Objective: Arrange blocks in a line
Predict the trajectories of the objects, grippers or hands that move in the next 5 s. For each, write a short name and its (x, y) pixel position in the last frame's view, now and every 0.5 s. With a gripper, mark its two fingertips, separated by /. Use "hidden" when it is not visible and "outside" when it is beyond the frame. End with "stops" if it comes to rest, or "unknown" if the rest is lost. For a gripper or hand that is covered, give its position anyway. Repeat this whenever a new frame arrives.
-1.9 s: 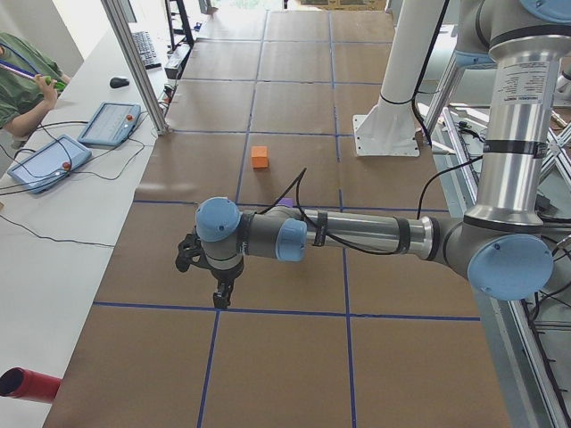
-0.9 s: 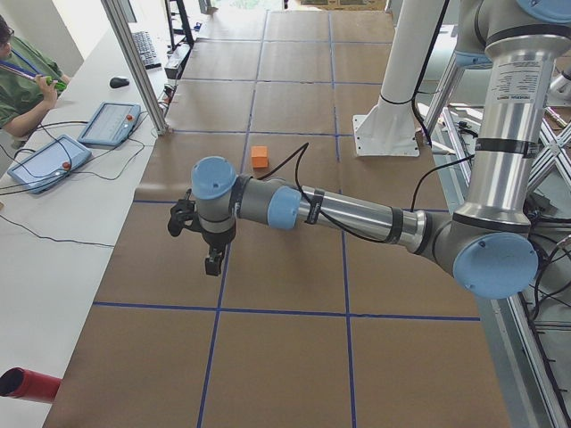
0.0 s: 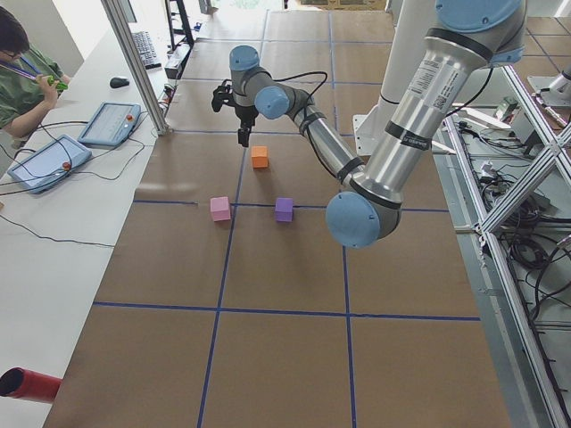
orange cube: (260, 157) (260, 157) (260, 157) (260, 157) (260, 157) (260, 157) (260, 148) (260, 163) (259, 185) (257, 200) (256, 206)
black robot gripper: (244, 147)/(244, 141) (247, 152)/(248, 145) (251, 156)/(252, 149) (254, 159)/(254, 151) (256, 160)/(256, 153) (258, 161)/(258, 154) (259, 153)/(259, 146) (258, 168)/(259, 161) (257, 190)/(258, 183) (255, 206)/(256, 198) (253, 212)/(254, 204)

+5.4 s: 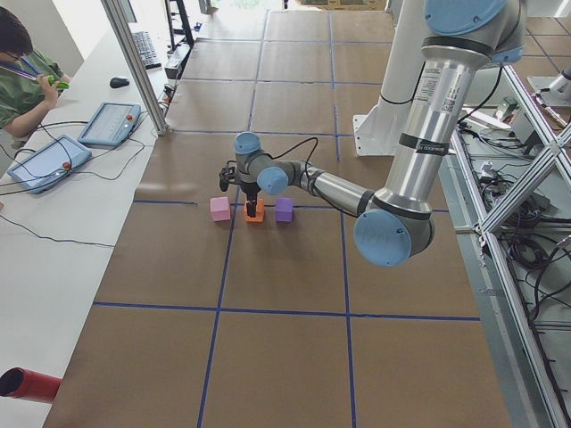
black robot gripper: (252, 217)/(252, 208) (227, 219)/(230, 211) (203, 222)/(208, 214) (214, 258)/(219, 249) (233, 300)/(237, 290) (244, 325)/(247, 315) stops

